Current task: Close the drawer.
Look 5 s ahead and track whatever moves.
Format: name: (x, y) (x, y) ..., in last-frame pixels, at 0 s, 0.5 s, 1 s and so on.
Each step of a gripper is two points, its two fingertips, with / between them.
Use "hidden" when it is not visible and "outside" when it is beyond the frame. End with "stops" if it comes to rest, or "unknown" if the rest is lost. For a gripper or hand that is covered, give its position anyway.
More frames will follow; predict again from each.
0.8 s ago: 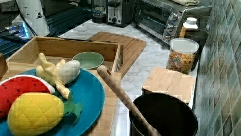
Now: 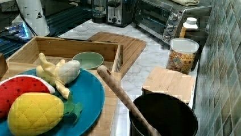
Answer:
wooden drawer: (67, 57) (67, 57) (67, 57) (67, 57) (67, 57) (67, 57) (67, 58) (67, 58) (66, 60) (63, 64) (57, 75)
robot gripper: outside outside outside (108, 22)/(110, 20) (103, 33)/(104, 30) (96, 39)/(98, 37) (91, 44)/(92, 41) (86, 45)/(88, 43) (84, 46)/(85, 45) (83, 49)/(84, 48) (80, 56)/(81, 55)

